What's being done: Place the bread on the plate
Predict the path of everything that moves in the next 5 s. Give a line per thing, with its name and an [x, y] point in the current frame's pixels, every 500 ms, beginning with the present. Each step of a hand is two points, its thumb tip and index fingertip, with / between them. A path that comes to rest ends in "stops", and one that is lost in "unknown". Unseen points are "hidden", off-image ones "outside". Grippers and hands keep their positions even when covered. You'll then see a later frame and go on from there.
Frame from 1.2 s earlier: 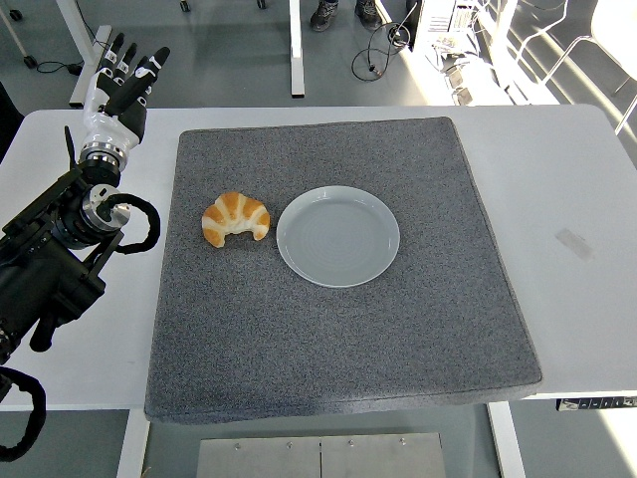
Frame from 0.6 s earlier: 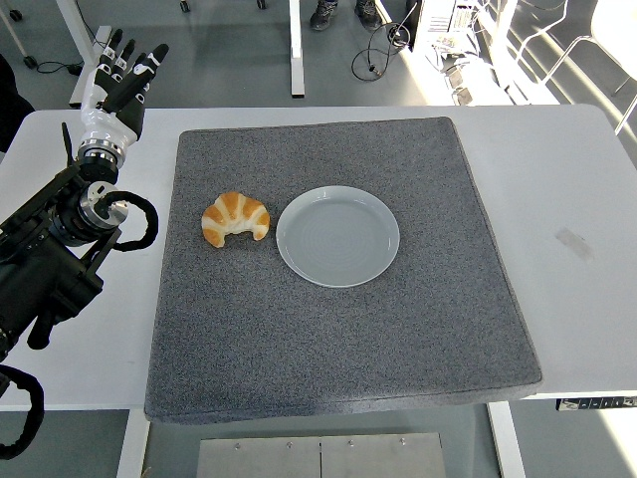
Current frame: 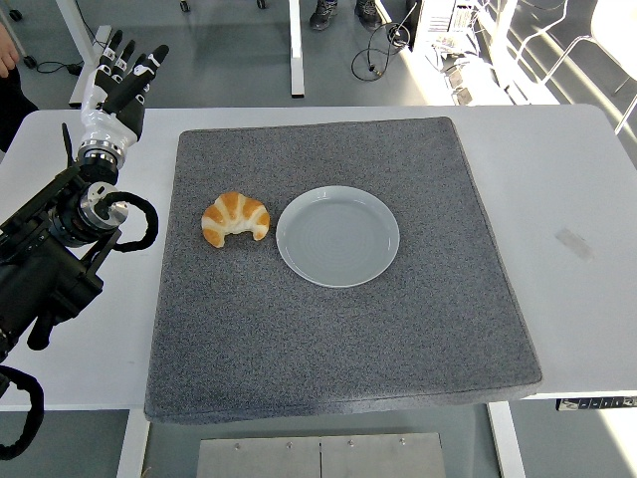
croissant: [235, 217] [235, 217] [235, 217] [235, 217] [235, 217] [235, 217] [235, 218] [235, 220] [234, 217] [237, 189] [278, 172]
five-fingered robot hand: [165, 46]/[120, 31] [183, 54]/[137, 24] [220, 79]/[186, 18] [242, 146]/[234, 72] [247, 202]/[260, 125] [234, 231]/[256, 161] [226, 238]/[248, 185] [228, 228]/[245, 196] [231, 218]/[244, 199] [233, 189]/[245, 171] [274, 172]/[287, 154]

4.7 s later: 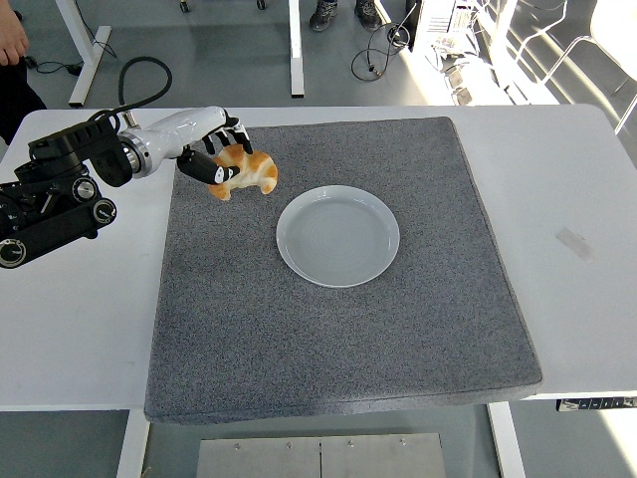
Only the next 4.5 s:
croissant: [243, 170] [297, 172] [330, 191] [336, 216] [332, 225] stops
five-fingered robot hand: [239, 170]/[251, 152] [294, 172]/[308, 155] [327, 191]/[341, 174] [334, 216]/[348, 200] [329, 228]/[346, 206] [328, 219]/[348, 164] [313, 139]/[303, 66] [247, 65]/[207, 11] [191, 48]/[142, 17] [182, 61]/[137, 39]

